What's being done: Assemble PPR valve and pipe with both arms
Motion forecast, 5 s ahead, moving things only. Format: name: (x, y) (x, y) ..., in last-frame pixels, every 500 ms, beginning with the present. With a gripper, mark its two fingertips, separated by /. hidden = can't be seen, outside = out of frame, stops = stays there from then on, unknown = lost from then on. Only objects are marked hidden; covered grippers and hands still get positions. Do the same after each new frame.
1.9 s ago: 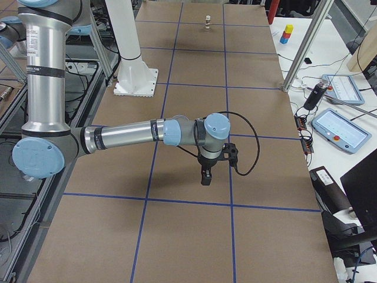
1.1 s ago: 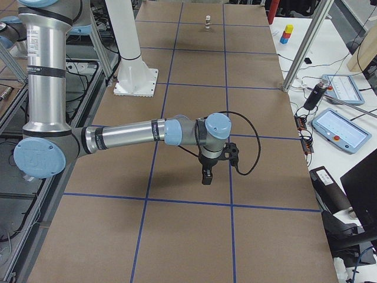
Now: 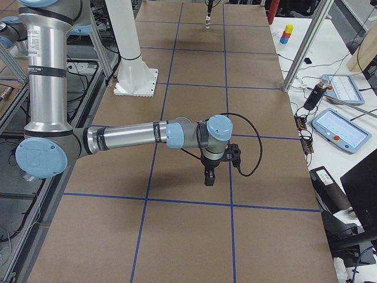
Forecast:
white PPR valve: (208, 22) (208, 22) (208, 22) (208, 22) (208, 22) (209, 22) (209, 34) (208, 56) (208, 78) (209, 79) (210, 80)
robot's left gripper: (209, 12)/(207, 17) (208, 14)/(206, 19) (207, 16)/(206, 20) (207, 16)/(206, 20) (206, 18)/(205, 20) (208, 17)/(207, 19) (207, 27)/(207, 28) (201, 53)/(202, 55) (206, 73)/(207, 75) (208, 75)/(210, 79) (209, 75)/(210, 79)

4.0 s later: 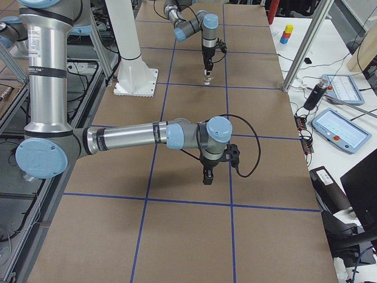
robot's left gripper: (206, 72)/(207, 75) (208, 75)/(210, 78) (209, 75)/(210, 79) (209, 75)/(210, 78) (209, 75)/(210, 78) (208, 74)/(210, 79) (208, 69)/(211, 75) (203, 50)/(204, 55) (202, 42)/(203, 47) stops
robot's right gripper: (204, 163)/(205, 181) (204, 162)/(205, 181) (204, 161)/(205, 180) (204, 161)/(205, 180) (204, 161)/(204, 180) (203, 161)/(204, 180) (203, 158)/(204, 176) (200, 139)/(201, 155) (184, 126)/(183, 140) (175, 124)/(173, 137) (170, 124)/(169, 137)

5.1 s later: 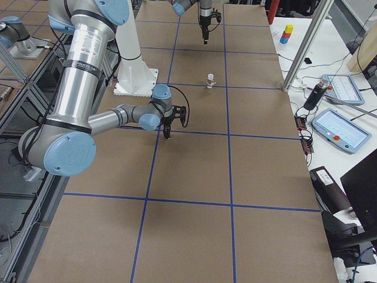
small metal pipe fitting: (168, 136) (168, 136) (168, 136) (171, 132) (183, 116) (193, 101) (200, 88) (207, 75) (210, 71) stops
robot's left gripper: (203, 39)/(205, 45) (203, 39)/(205, 45) (203, 39)/(205, 45) (203, 39)/(205, 44) (205, 36)/(206, 42) (210, 27)/(209, 33) (208, 22)/(207, 28) stops
robot's right gripper: (170, 125)/(169, 137) (168, 127)/(167, 138) (168, 130)/(167, 136) (169, 131)/(168, 135) (183, 117)/(182, 120) (199, 83)/(198, 86) (209, 67)/(208, 70) (211, 66)/(210, 69) (211, 67)/(210, 70) stops

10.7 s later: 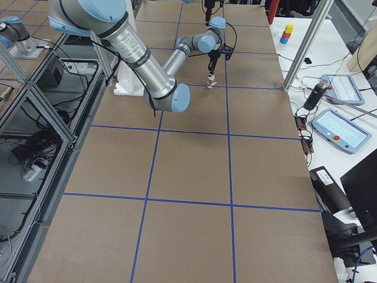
robot's left gripper: (208, 20)/(206, 26) (208, 20)/(206, 26) (208, 19)/(206, 25) (208, 14)/(206, 19) (208, 1)/(205, 6) outside/(205, 1) stops
robot's right gripper: (213, 71)/(211, 74) (213, 68)/(210, 75) (211, 67)/(207, 76) (210, 82)/(206, 94) (208, 118)/(208, 132) (202, 146)/(201, 164) (199, 160)/(199, 180) (200, 161)/(200, 180) stops

